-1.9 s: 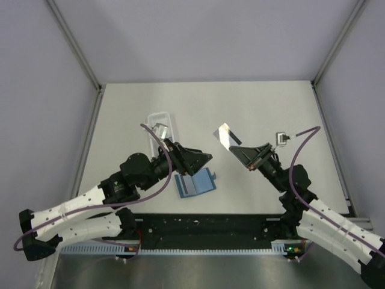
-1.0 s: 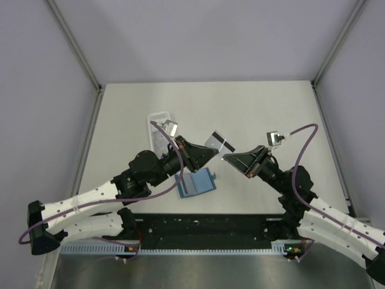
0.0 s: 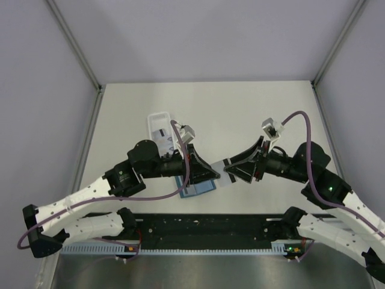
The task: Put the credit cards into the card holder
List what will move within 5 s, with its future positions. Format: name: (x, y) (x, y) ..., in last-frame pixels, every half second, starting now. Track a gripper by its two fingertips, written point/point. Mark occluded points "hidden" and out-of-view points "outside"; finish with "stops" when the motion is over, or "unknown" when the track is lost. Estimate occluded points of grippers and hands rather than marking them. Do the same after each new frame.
grey card with black stripe: (223, 172) (224, 174) (221, 172) (218, 170) (217, 175) (218, 180) (226, 184) stops
blue card holder: (196, 183) (196, 183) (196, 183) (196, 183) (196, 183) (198, 183) (203, 182) stops
robot's left gripper: (220, 174)/(220, 174) (221, 175)/(221, 175) (198, 163)/(200, 164) (191, 174)/(192, 175) (192, 178)/(192, 178) (194, 180)/(194, 180) (196, 181)/(196, 181) (206, 179)/(206, 179) (208, 180)/(208, 180) stops
robot's right gripper: (223, 167)/(226, 160) (224, 172)/(224, 172) (231, 157)/(231, 157) (216, 168)/(216, 168) (210, 174)/(210, 174) (218, 179)/(218, 179) (226, 183)/(226, 183) (227, 178)/(227, 178) (223, 180)/(223, 180) stops

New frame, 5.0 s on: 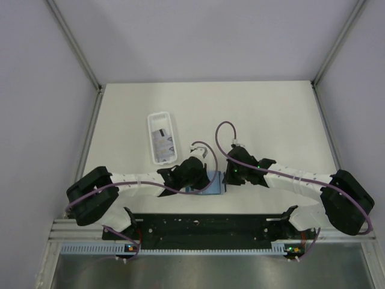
grey card with black stripe: (224, 182) (224, 182) (224, 182) (224, 182) (226, 182) (221, 182) (218, 185) (217, 186) (216, 186) (214, 187) (212, 187)
robot's left gripper: (209, 182)/(209, 182) (213, 183)/(213, 183) (209, 182)/(209, 182) (205, 181)/(205, 181) (202, 182)/(202, 182) (203, 182)/(203, 182) (203, 182)/(203, 182) (202, 182)/(202, 182) (200, 183)/(200, 183) (199, 184)/(199, 184) (196, 178)/(196, 178)
robot's right gripper: (224, 181)/(224, 181) (224, 181)/(224, 181) (224, 181)/(224, 181) (224, 181)/(224, 181) (226, 181)/(226, 181) (220, 178)/(220, 178) (218, 185)/(218, 185) (216, 185)/(216, 185) (215, 185)/(215, 185) (213, 186)/(213, 186) (211, 186)/(211, 186)

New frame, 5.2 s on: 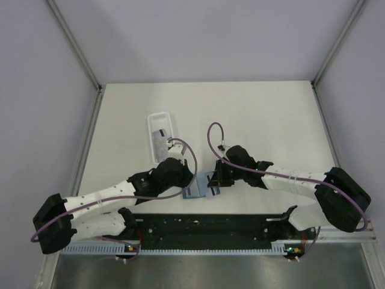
grey card with black stripe: (210, 187) (201, 187) (198, 188) (199, 186) (201, 184) (203, 184) (200, 184) (198, 185) (197, 185) stops
robot's left gripper: (192, 175)/(192, 175) (186, 178)/(186, 178) (186, 181)/(186, 181) (187, 186)/(187, 186) stops
robot's right gripper: (208, 185)/(208, 185) (200, 186)/(200, 186) (196, 187)/(196, 187) (197, 187)/(197, 187) (202, 182)/(202, 182) (202, 181)/(202, 181) (200, 182)/(200, 182) (200, 183)/(200, 183) (199, 183)/(199, 183) (198, 183)/(198, 183) (195, 183)/(195, 183)

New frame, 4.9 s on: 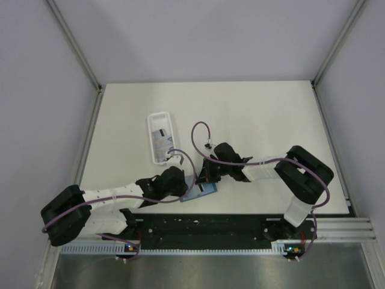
grey card with black stripe: (195, 184) (193, 185) (193, 185) (192, 185) (191, 185) (190, 185) (190, 186) (192, 186) (199, 186) (204, 185) (206, 185)
blue card holder: (197, 186) (196, 187) (196, 187) (196, 187) (196, 187) (196, 187) (196, 187) (198, 187) (205, 187) (209, 186) (211, 186)
robot's left gripper: (187, 187)/(187, 187) (183, 187)/(183, 187) (175, 187)/(177, 187) (175, 190)/(176, 190) (176, 189)/(176, 189) (176, 189)/(176, 189) stops
robot's right gripper: (196, 183)/(196, 183) (195, 183)/(195, 183) (195, 183)/(195, 183) (194, 183)/(194, 183) (193, 183)/(193, 183) (192, 183)/(192, 183) (191, 184)/(191, 184) (191, 185)/(194, 185) (197, 185)/(203, 184) (203, 184)/(210, 183) (209, 182)/(215, 181)

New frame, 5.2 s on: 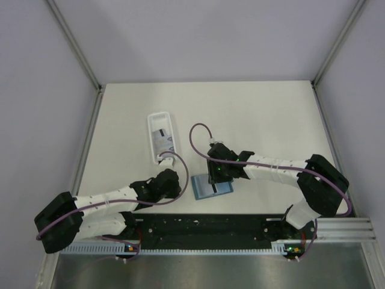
grey card with black stripe: (207, 185) (207, 185) (204, 184) (200, 185) stops
blue card holder: (212, 185) (212, 185) (210, 185) (205, 185) stops
robot's left gripper: (179, 189)/(179, 189) (181, 189)/(181, 189) (183, 189)/(183, 189) (183, 189)/(183, 189) (181, 176)/(181, 176) (201, 176)/(201, 176) (208, 182)/(208, 182) (210, 183)/(210, 183) (206, 184)/(206, 184) (196, 183)/(196, 183) (207, 180)/(207, 180)
robot's right gripper: (210, 182)/(216, 181) (210, 182)/(216, 181) (207, 182)/(212, 181) (205, 182)/(208, 181) (215, 180)/(216, 180) stops

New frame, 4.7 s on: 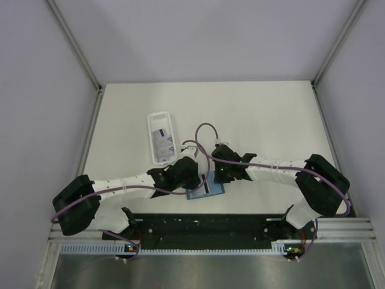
robot's left gripper: (199, 181)/(199, 181) (209, 181)/(209, 181) (211, 180)/(211, 180) (207, 180)/(207, 180) (205, 181)/(205, 181) (200, 186)/(200, 186) (199, 187)/(199, 187) (195, 174)/(195, 174) (180, 172)/(180, 172) (149, 152)/(157, 148) (145, 154)/(152, 150)
robot's right gripper: (215, 181)/(215, 181) (215, 181)/(215, 181) (215, 181)/(215, 181) (215, 181)/(215, 181) (214, 181)/(214, 181) (214, 181)/(214, 181) (214, 181)/(214, 181) (220, 188)/(220, 188) (222, 194)/(222, 194) (192, 149)/(199, 148) (172, 139)/(180, 137)

